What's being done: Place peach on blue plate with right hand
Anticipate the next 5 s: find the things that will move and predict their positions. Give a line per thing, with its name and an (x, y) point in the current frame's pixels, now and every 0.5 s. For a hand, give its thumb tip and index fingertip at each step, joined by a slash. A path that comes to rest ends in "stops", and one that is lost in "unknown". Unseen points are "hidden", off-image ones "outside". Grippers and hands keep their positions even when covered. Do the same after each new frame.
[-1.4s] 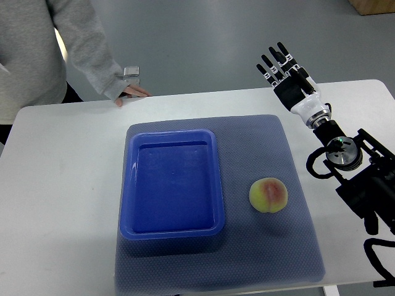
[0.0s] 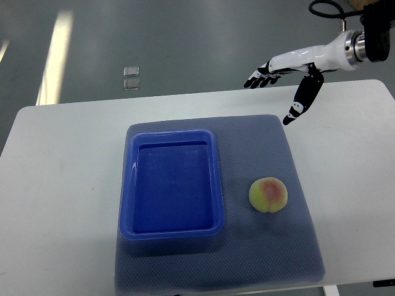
yellow-red peach: (268, 195) (268, 195) (268, 196) (268, 196) (267, 195) (253, 183) (219, 151) (185, 118) (170, 170) stops
black and white robot hand: (285, 123)/(245, 86) (288, 170)/(250, 137) (286, 206)/(251, 175) (278, 214)/(245, 181) (270, 213)/(243, 185) (252, 199)/(231, 178) (218, 167)/(197, 146) (183, 135)/(163, 114) (167, 185)/(149, 167) (170, 176)/(142, 141) (203, 49)/(204, 11)

